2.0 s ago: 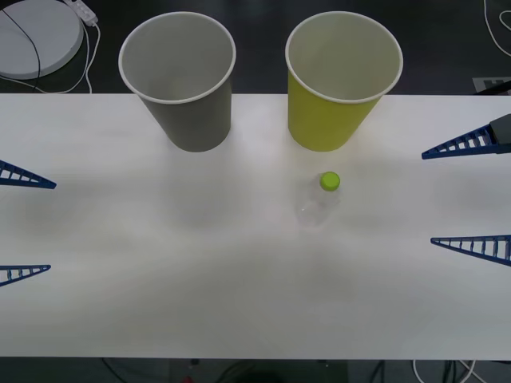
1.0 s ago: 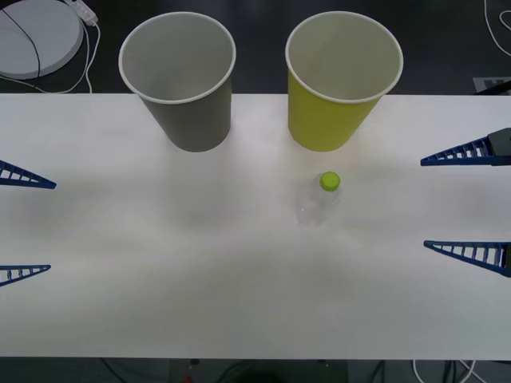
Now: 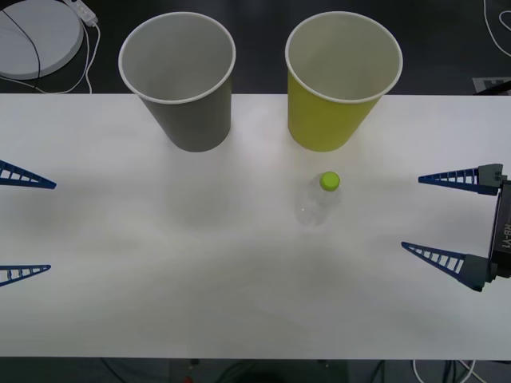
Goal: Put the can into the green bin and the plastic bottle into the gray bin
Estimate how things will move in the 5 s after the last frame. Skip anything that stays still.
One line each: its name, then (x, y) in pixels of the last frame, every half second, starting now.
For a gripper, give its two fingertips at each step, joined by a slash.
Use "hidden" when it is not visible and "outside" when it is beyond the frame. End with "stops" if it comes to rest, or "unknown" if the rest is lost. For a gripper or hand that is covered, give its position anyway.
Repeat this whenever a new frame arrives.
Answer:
robot's right gripper: (405, 243)/(419, 183) (387, 246)/(405, 188) (374, 244)/(397, 190) (352, 244)/(373, 198) (342, 233)/(363, 188) (328, 220)/(352, 176) (309, 217)/(334, 174) (298, 213)/(324, 171) (302, 203)/(315, 181) (307, 195)/(310, 190) (311, 193)/(313, 188)

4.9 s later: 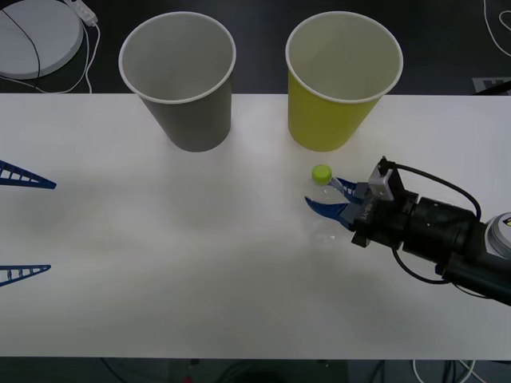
clear plastic bottle with green cap: (325, 206) (330, 200) (339, 193) (357, 185) (378, 187) (391, 182) (393, 171) (384, 157) (377, 134) (365, 105) (350, 73)
robot's right gripper: (309, 194)/(312, 189) (314, 189)/(317, 184) (322, 181)/(325, 176) (343, 171)/(346, 166) (365, 173)/(368, 167) (378, 170)/(381, 165) (379, 152)/(382, 147) (363, 134)/(366, 129) (355, 111)/(358, 105) (335, 84)/(339, 80) (322, 54)/(326, 49)

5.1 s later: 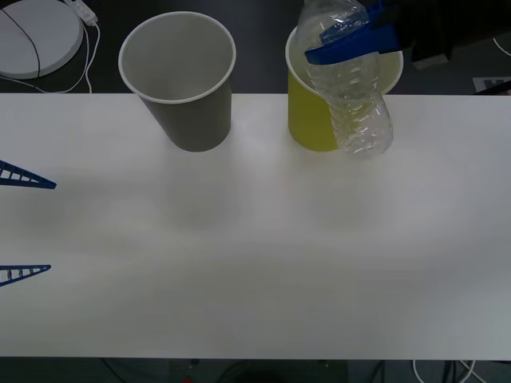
clear plastic bottle with green cap: (346, 65) (303, 46) (263, 31) (231, 14) (215, 3) (201, 1) (183, 0) (171, 2) (162, 5) (154, 8) (163, 31)
robot's right gripper: (312, 48)/(315, 43) (272, 29)/(276, 24) (232, 16)/(237, 10) outside outside outside outside outside outside outside (107, 6)/outside

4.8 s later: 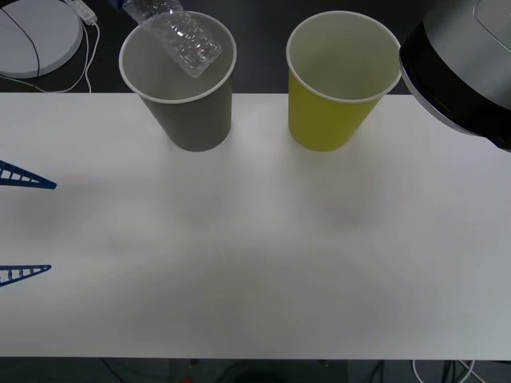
clear plastic bottle with green cap: (152, 8) (180, 66) (194, 105) (192, 110) stops
robot's right gripper: (117, 2)/outside (101, 9)/outside (104, 9)/outside (119, 17)/outside (146, 36)/outside (182, 54)/(212, 6) (226, 82)/(249, 30) (262, 110)/(280, 54) (299, 139)/(306, 77) (339, 164)/(340, 96) (387, 193)/(380, 121)

